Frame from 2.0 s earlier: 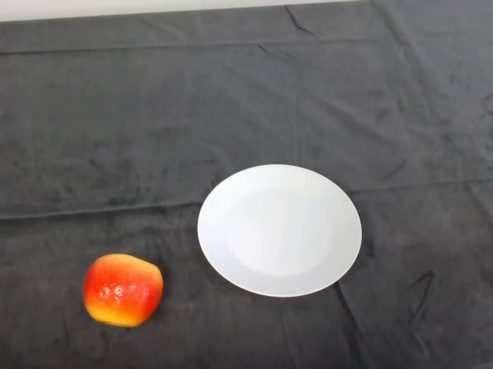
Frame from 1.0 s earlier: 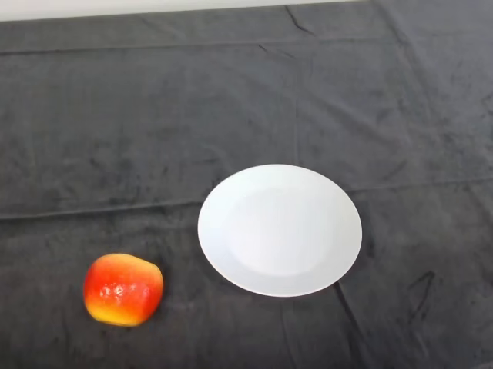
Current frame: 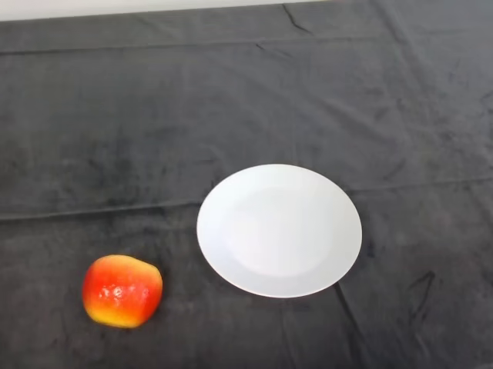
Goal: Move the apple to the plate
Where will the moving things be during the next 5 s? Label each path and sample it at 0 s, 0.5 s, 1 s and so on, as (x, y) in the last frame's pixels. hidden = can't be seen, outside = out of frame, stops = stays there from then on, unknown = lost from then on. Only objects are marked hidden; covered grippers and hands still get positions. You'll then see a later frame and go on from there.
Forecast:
red and yellow apple: (122, 291) (122, 291) (122, 291) (122, 291) (122, 291) (122, 291) (125, 301) (120, 298) (144, 221) (196, 194) (253, 226)
robot's left hand: outside outside (75, 162) (130, 187) (144, 259) (131, 270) (141, 305) (135, 304) (163, 226) (217, 198) (273, 232)

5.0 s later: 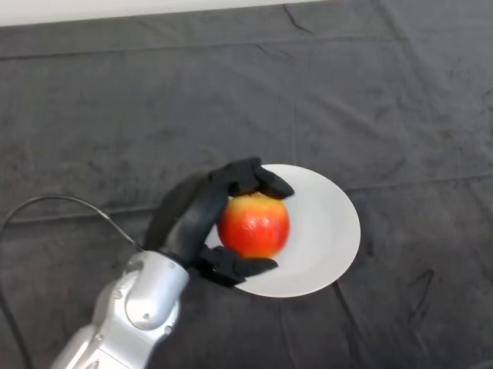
red and yellow apple: (253, 226) (267, 251) (287, 231) (300, 246) (283, 226) (303, 242) (290, 238) (300, 242) (290, 235) (297, 240) (295, 238)
robot's left hand: (273, 232) (287, 257) (278, 251) (217, 183) (73, 104) outside outside outside outside outside outside

